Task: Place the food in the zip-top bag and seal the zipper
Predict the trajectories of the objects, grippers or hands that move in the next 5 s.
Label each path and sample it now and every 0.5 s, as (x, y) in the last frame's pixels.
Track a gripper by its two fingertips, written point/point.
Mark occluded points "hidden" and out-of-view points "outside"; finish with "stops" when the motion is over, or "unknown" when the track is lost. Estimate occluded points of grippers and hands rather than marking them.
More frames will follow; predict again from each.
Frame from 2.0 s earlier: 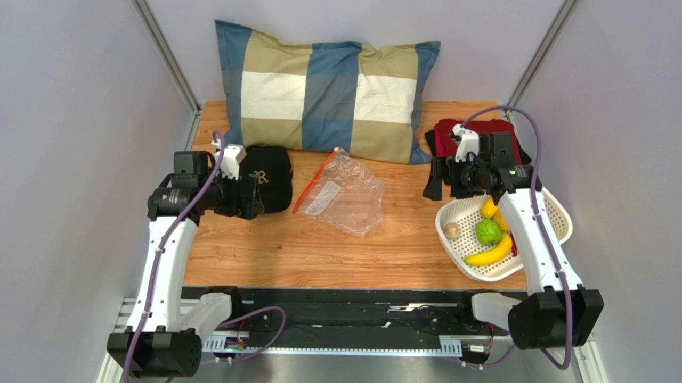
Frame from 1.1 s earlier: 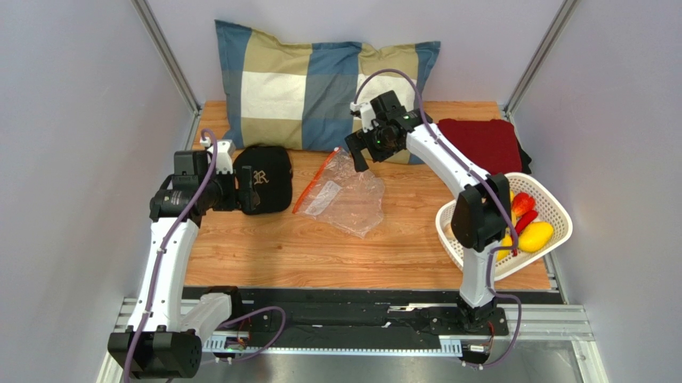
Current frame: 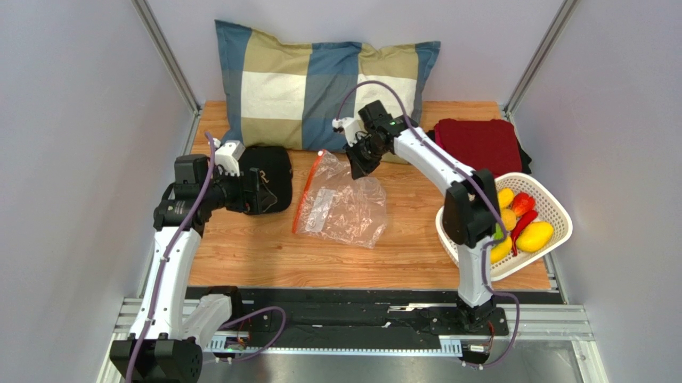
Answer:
clear zip-top bag with orange zipper: (340, 203) (339, 205) (342, 225) (331, 262) (324, 266) (324, 243) (320, 225) (332, 234) (334, 234) (324, 236) (323, 235)
robot's left gripper: (250, 195)/(275, 198) (275, 186)/(289, 194) (253, 185)/(263, 224) (282, 222)/(272, 250) (292, 267)/(290, 268) (298, 231)/(298, 231) (308, 227)/(308, 227) (314, 228)/(314, 228) (303, 211)/(308, 246) (323, 216)/(328, 239) (323, 221)/(326, 236)
robot's right gripper: (354, 178)/(354, 178) (350, 172)/(350, 172) (343, 189)/(343, 189) (321, 229)/(321, 229) (308, 232)/(308, 231) (374, 154)/(383, 147) (387, 204)/(394, 175) (353, 219)/(351, 204) (355, 209)/(355, 209) (351, 214)/(351, 214) (351, 214)/(351, 214)

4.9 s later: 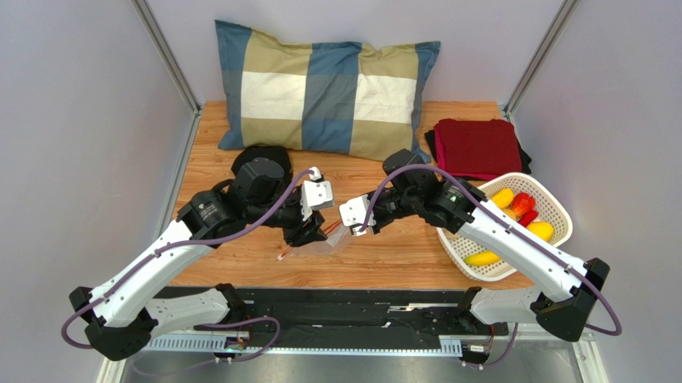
clear zip-top bag with orange zipper: (323, 235) (323, 234) (324, 236) (325, 242) (321, 241) (305, 220) (321, 204) (324, 202) (329, 198) (332, 198) (336, 194)
robot's left gripper: (325, 222)/(328, 238) (321, 223)/(324, 236) (323, 226)/(325, 244) (322, 224)/(325, 240) (321, 222)/(324, 233) (304, 214)/(304, 214) (316, 193)/(316, 193) (341, 191)/(341, 191) (338, 188)/(338, 188) (345, 188)/(345, 188) (312, 176)/(312, 176)
robot's right gripper: (351, 214)/(351, 214) (351, 213)/(351, 213) (351, 213)/(351, 213) (352, 215)/(352, 215) (352, 216)/(352, 216) (334, 197)/(337, 171) (339, 184)/(352, 180) (351, 180)/(361, 186) (348, 181)/(360, 188) (348, 183)/(360, 191) (373, 196)/(373, 196)

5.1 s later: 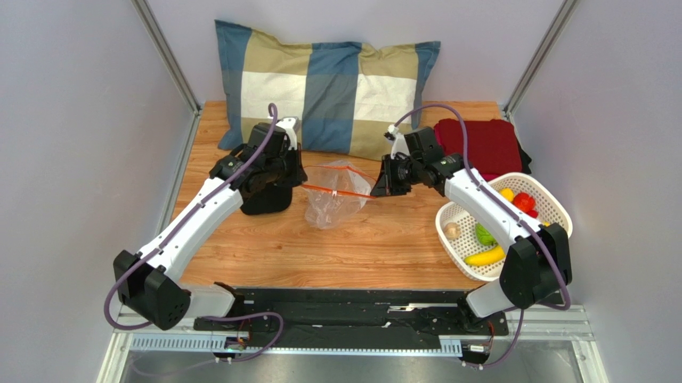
clear zip-top bag with orange zipper: (337, 193) (336, 200) (339, 208) (339, 209) (339, 209) (339, 209) (342, 210) (347, 211) (352, 219) (357, 221) (369, 214)
green round fruit: (488, 232) (488, 232) (488, 232) (488, 232) (488, 232) (487, 233) (457, 220) (403, 197) (381, 205) (345, 214) (358, 217)
robot's left gripper: (305, 177)/(305, 177) (325, 193)/(325, 193) (340, 200)/(340, 200) (342, 200)/(342, 200) (343, 201)/(343, 201) (343, 201)/(343, 201) (344, 202)/(344, 202) (354, 204)/(354, 204) (362, 205)/(362, 205) (365, 205)/(365, 205) (366, 199)/(366, 199)
robot's right gripper: (373, 195)/(373, 195) (374, 199)/(377, 198) (411, 186)/(432, 178) (464, 224)/(487, 221) (476, 227)/(501, 223) (472, 233)/(496, 230) (471, 213)/(487, 212) (399, 191)/(407, 184) (369, 204)/(379, 194) (379, 214)/(397, 197) (462, 188)/(485, 183)

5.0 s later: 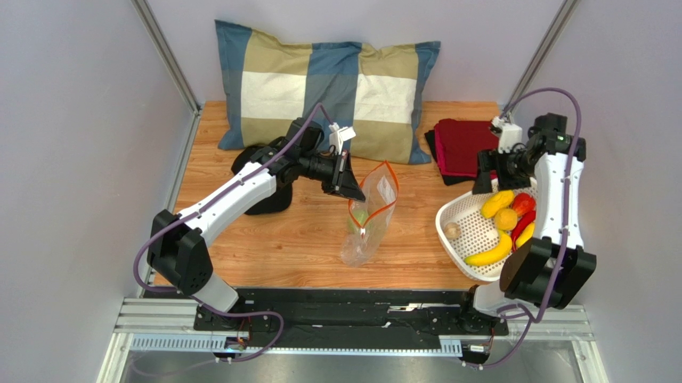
orange fruit: (505, 219) (506, 219) (508, 218) (491, 200) (404, 172) (383, 216) (367, 228) stops
robot's right gripper: (473, 192)/(497, 189) (497, 221)/(526, 219) (499, 221)/(519, 219) (494, 196)/(510, 195) (395, 174)/(405, 166) (387, 193)/(404, 178) (499, 185)/(519, 190) (506, 202)/(524, 211) (497, 194)/(518, 207) (490, 193)/(511, 208) (488, 201)/(501, 210)

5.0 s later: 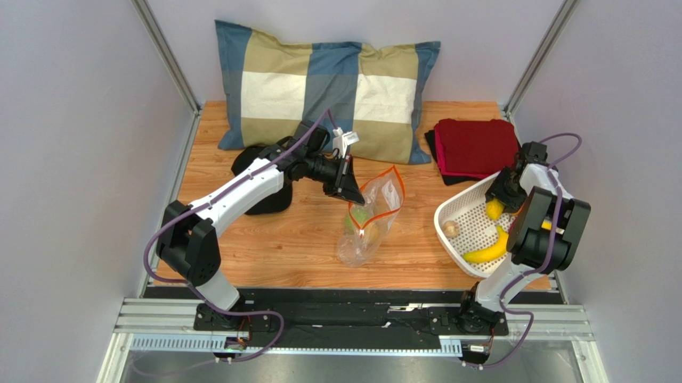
clear zip-top bag with orange zipper: (370, 216) (370, 216) (369, 217) (361, 218) (354, 211) stops
green round fruit: (356, 217) (356, 217) (356, 217) (348, 212) (338, 203) stops
orange fruit: (367, 228) (367, 228) (367, 228) (354, 227) (340, 223) stops
long yellow fruit: (497, 202) (456, 146) (380, 174) (370, 200) (358, 215) stops
plump yellow mango: (534, 233) (533, 232) (533, 232) (533, 232) (533, 232) (533, 232) (533, 232) hidden hidden (520, 207) (475, 165)
robot's right gripper: (489, 201)/(501, 209) (446, 149)/(458, 153) (365, 180)/(376, 178) (371, 204)/(385, 202) (402, 166)/(428, 165) (508, 191)/(535, 205) (520, 212)/(547, 228) (520, 222)/(546, 238) (515, 222)/(537, 236) (513, 212)/(529, 224) (453, 154)/(469, 159)

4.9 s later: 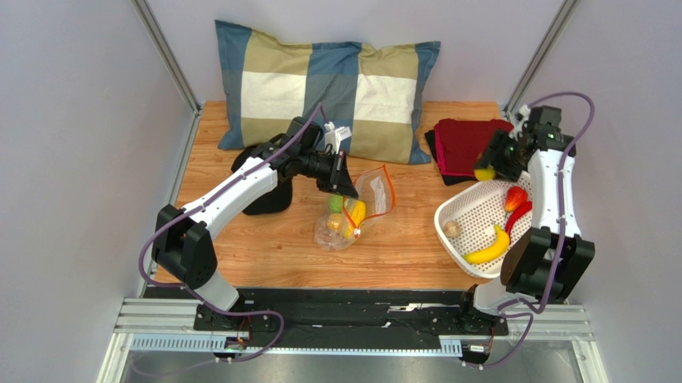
orange fruit: (338, 222) (336, 220) (333, 218) (326, 220) stops
long yellow fruit: (356, 218) (353, 217) (349, 215) (345, 220) stops
plump yellow mango: (492, 168) (400, 152) (369, 188) (357, 200) (353, 204) stops
red chili pepper: (516, 219) (516, 219) (516, 219) hidden (516, 219) (516, 219) (516, 219) (516, 218) (514, 209) (441, 157) (383, 206)
robot's right gripper: (475, 168)/(491, 176) (394, 161)/(405, 162) (362, 195)/(374, 198) (350, 195)/(371, 200) (394, 160)/(410, 167) (492, 181)/(512, 193) (508, 219)/(522, 226) (512, 221)/(517, 224) (510, 205)/(515, 208) (440, 154)/(444, 155) (378, 212)/(380, 213)

